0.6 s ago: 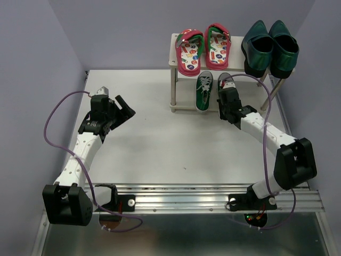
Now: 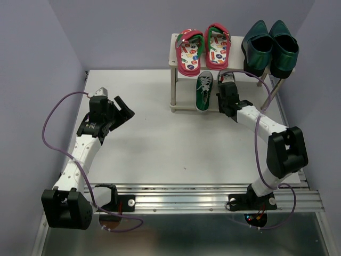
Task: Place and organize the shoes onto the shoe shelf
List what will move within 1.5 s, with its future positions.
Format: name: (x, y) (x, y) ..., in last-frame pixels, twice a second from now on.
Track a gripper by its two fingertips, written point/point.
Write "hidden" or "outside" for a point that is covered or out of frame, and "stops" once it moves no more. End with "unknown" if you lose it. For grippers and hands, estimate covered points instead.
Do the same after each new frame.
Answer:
robot's left gripper: (121, 121)/(133, 113) (121, 121)/(133, 113) (118, 112)/(130, 105) (117, 104)/(130, 97)
robot's right gripper: (226, 106)/(227, 106) (219, 104)/(237, 103) (226, 116)/(245, 119) (235, 130)/(253, 139)

